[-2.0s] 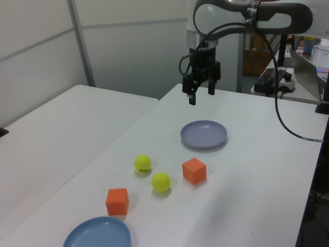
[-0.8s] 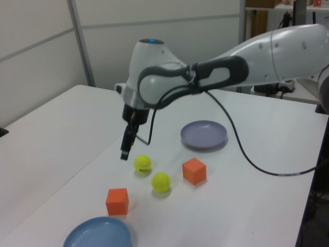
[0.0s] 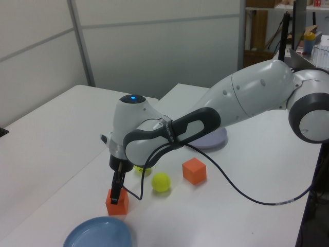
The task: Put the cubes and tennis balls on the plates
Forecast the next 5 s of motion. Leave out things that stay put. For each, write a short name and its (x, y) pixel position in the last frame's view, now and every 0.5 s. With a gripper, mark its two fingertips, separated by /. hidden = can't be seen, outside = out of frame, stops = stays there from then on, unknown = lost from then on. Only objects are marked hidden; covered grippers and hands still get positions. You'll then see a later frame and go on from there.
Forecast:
orange cube: (117, 202) (117, 202) (105, 190) (88, 216) (89, 226) (102, 230) (104, 231) stops
gripper: (119, 184)/(114, 203) (122, 193)/(118, 210) (110, 186)/(107, 199) (92, 207)/(88, 224) (93, 218)/(89, 236) (107, 205)/(99, 229) (172, 133)/(155, 148) (206, 132)/(187, 141) (210, 147)/(191, 156) (209, 158)/(191, 167) (205, 161)/(187, 171)

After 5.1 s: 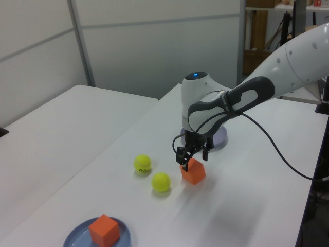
orange cube: (193, 171) (195, 170) (195, 170) (189, 166) (164, 166) (130, 176) (113, 209) (105, 215) stops
gripper: (205, 160)/(187, 170) (205, 155)/(187, 165) (205, 164)/(187, 175) (200, 170)/(189, 177) (178, 148)/(168, 155) (138, 173)/(127, 182) (122, 204)/(110, 216) (114, 209)/(102, 221) (116, 206)/(98, 224) (115, 183)/(93, 199) (157, 137)/(136, 146)

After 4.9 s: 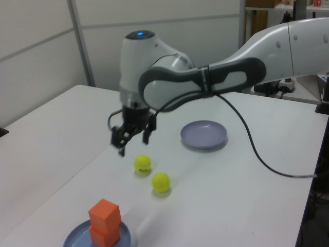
yellow tennis ball: (161, 182) (161, 182) (161, 182) (161, 181) (172, 166) (196, 132) (202, 136) (204, 137) (203, 139) stops
gripper: (146, 143)/(123, 153) (171, 148)/(150, 159) (171, 167)/(151, 178) (173, 176)/(154, 188) (170, 171)/(156, 179) (201, 128)/(187, 133) (211, 140)/(198, 145) (214, 124)/(196, 131) (177, 125)/(160, 131) (154, 153)/(136, 161) (152, 161)/(136, 170)

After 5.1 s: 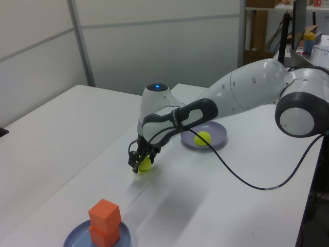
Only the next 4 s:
yellow tennis ball with logo: (142, 164) (136, 148) (185, 109) (200, 120) (204, 128) (207, 129) stops
gripper: (152, 162)/(136, 171) (144, 149)/(132, 155) (191, 111)/(179, 115) (208, 123)/(195, 127) (213, 127)/(198, 133) (206, 100)/(188, 106) (198, 93)/(180, 99) (198, 95)/(180, 102) (199, 96)/(181, 103)

